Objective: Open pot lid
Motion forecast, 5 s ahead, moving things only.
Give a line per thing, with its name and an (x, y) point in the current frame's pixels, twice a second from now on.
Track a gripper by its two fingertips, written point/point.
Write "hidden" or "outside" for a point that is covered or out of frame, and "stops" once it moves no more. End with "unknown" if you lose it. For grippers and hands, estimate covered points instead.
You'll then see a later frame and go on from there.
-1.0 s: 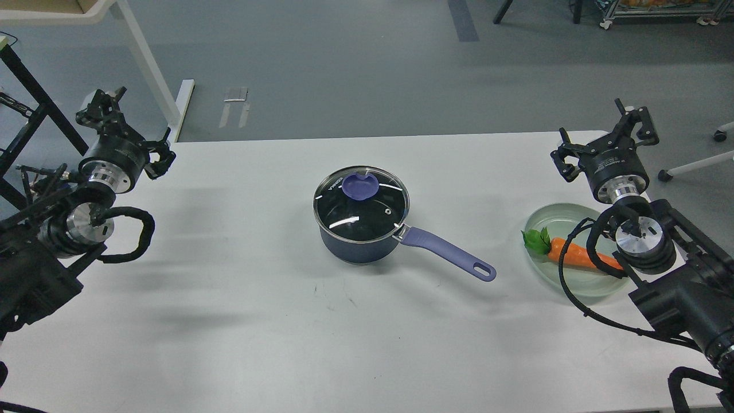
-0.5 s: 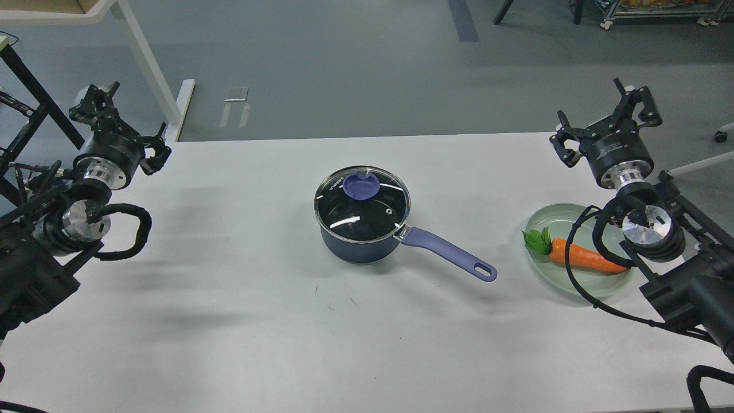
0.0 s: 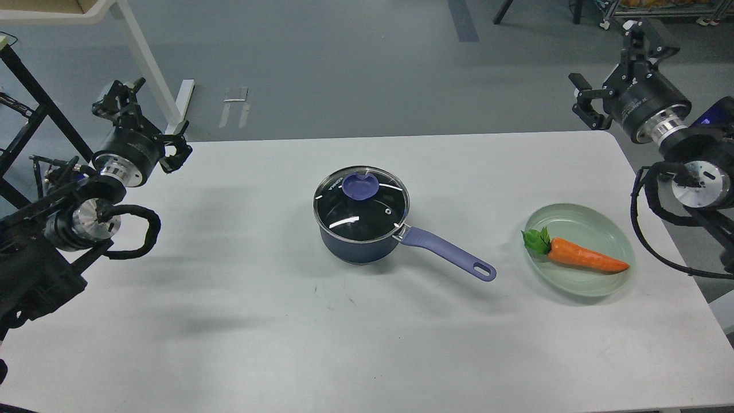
robot's left gripper: (143, 79)/(184, 118) (162, 78)/(200, 118) (138, 76)/(176, 118) (132, 73)/(170, 115) (130, 73)/(168, 115) (174, 55)/(199, 102) (307, 24)/(285, 55) (366, 142)/(335, 111) (376, 189)/(350, 158) (381, 201)/(355, 172) (384, 198)/(357, 169)
robot's right gripper: (612, 18)/(577, 70) (487, 90)/(509, 121) (435, 239)/(467, 222) (432, 266)/(456, 243) (436, 261)/(446, 250) (436, 257)/(443, 250) (437, 255)/(443, 247) (432, 253)/(439, 246) stops

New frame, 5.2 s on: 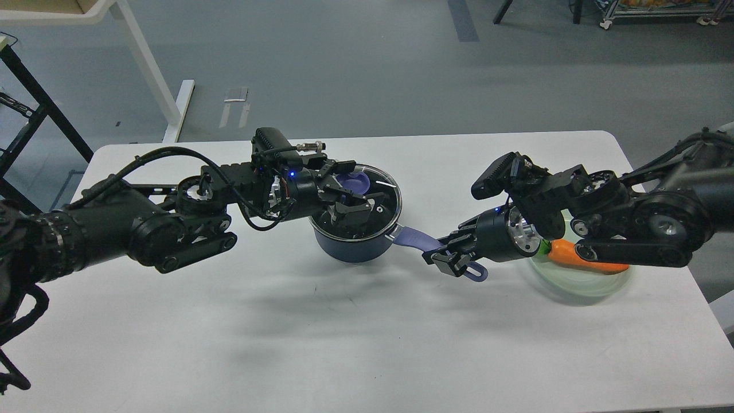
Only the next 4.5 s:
glass lid with purple knob: (356, 202) (349, 197) (342, 189) (335, 180) (228, 192) (176, 226) (178, 237) stops
robot's left gripper: (381, 195)/(355, 166) (378, 194)/(351, 165) (373, 199)/(354, 178) (344, 163)/(328, 147) (214, 172)/(194, 162) (187, 214)/(166, 208) (191, 222)/(157, 212) (177, 192)/(139, 190) (132, 86)/(121, 121) (155, 45)/(176, 90)
robot's right gripper: (431, 256)/(437, 249) (428, 258)/(435, 251) (428, 259)/(435, 251) (428, 257)/(435, 250) (428, 257)/(435, 249) (427, 253)/(434, 246) (429, 259)/(437, 250) (420, 260)/(446, 234) (437, 121)/(470, 120) outside/(541, 45)

